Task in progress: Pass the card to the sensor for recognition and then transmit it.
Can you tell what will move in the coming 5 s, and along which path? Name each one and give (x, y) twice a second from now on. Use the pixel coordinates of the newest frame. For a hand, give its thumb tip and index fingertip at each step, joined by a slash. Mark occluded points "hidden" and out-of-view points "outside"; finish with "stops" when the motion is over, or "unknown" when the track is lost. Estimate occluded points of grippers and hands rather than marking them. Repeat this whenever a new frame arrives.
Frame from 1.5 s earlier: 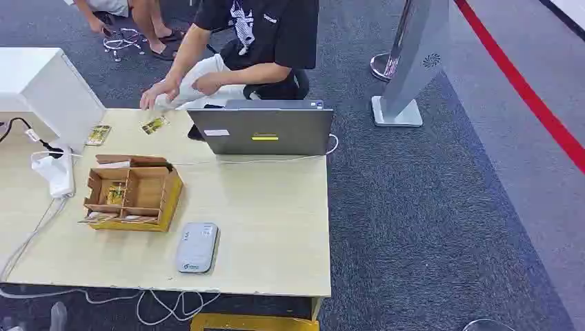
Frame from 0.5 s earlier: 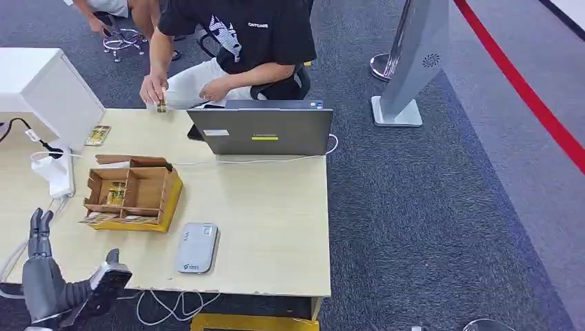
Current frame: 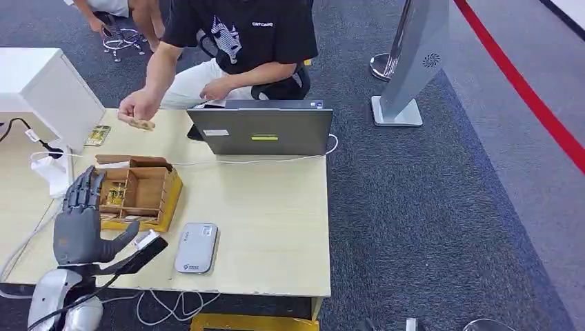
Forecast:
gold card: (142, 123) (141, 150) (140, 177) (139, 181) (160, 196) (191, 221) (191, 227) (188, 229) (187, 234) (184, 210) (159, 170)
left robot hand: (138, 220)/(103, 172) (138, 205)/(117, 174) (137, 189)/(132, 176) (139, 185)/(136, 175) (162, 200)/(161, 189) (194, 223)/(195, 212) (194, 229)/(195, 218) (191, 231)/(192, 220) (184, 237)/(186, 225) (182, 213)/(183, 202) (162, 172)/(161, 163)
human hand on the left: (139, 120)/(131, 123) (139, 143)/(137, 145) (138, 166)/(143, 167) (166, 126)/(152, 138) (205, 88)/(204, 96) (224, 83)/(220, 92) (227, 84)/(221, 93) (225, 86)/(220, 95) (222, 82)/(217, 91) (220, 84)/(216, 92) (184, 92)/(175, 92)
human hand on the right: (202, 91)/(203, 97) (204, 92)/(205, 98) (206, 93)/(207, 99) (205, 92)/(206, 99) (205, 87)/(205, 94) (210, 80)/(205, 89) (213, 80)/(207, 89) (213, 80)/(207, 90) (213, 75)/(207, 85) (213, 75)/(207, 85) (206, 86)/(207, 92)

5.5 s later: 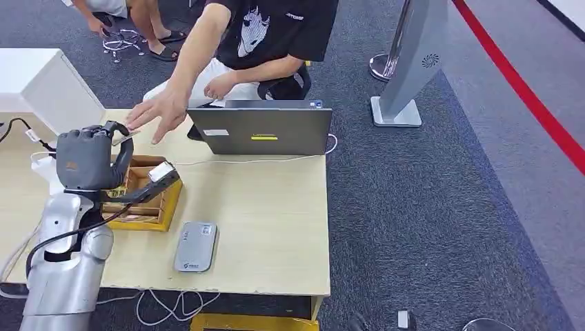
gold card: (125, 138) (123, 134) (142, 123) (157, 122) (164, 130) stops
left robot hand: (128, 141)/(126, 132) (126, 138)/(124, 128) (143, 160)/(126, 119) (161, 198)/(141, 142) (169, 238)/(161, 186) (160, 240)/(156, 191) (146, 238)/(149, 192) (141, 235)/(146, 190) (141, 232)/(144, 192) (140, 224)/(141, 210) (146, 215)/(145, 206)
human hand on the left: (154, 142)/(129, 128) (146, 130)/(117, 122) (153, 115)/(136, 112) (165, 110)/(156, 112) (217, 109)/(211, 114) (279, 97)/(276, 104) (277, 97)/(275, 104) (275, 96)/(273, 103) (275, 96)/(273, 103) (276, 96)/(274, 103) (223, 92)/(218, 99)

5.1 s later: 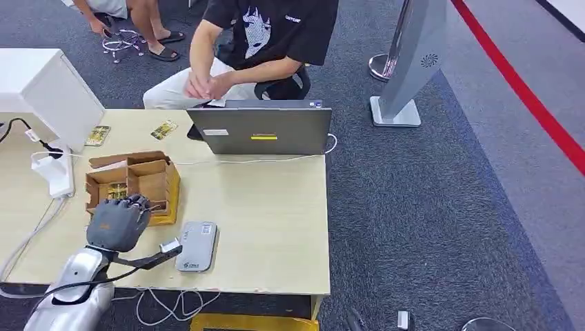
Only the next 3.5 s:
gold card: (148, 209) (150, 171) (148, 151) (140, 133) (146, 117) (151, 122) (156, 131) (161, 140)
left robot hand: (148, 213)/(146, 204) (150, 175)/(147, 166) (150, 161)/(145, 145) (148, 153)/(143, 122) (144, 163)/(118, 114) outside outside outside
human hand on the left: (209, 91)/(204, 98) (169, 141)/(149, 138) (168, 147)/(143, 141) (167, 126)/(143, 122) (159, 106)/(145, 109) (191, 100)/(181, 107) (233, 97)/(225, 106) (275, 95)/(270, 106)

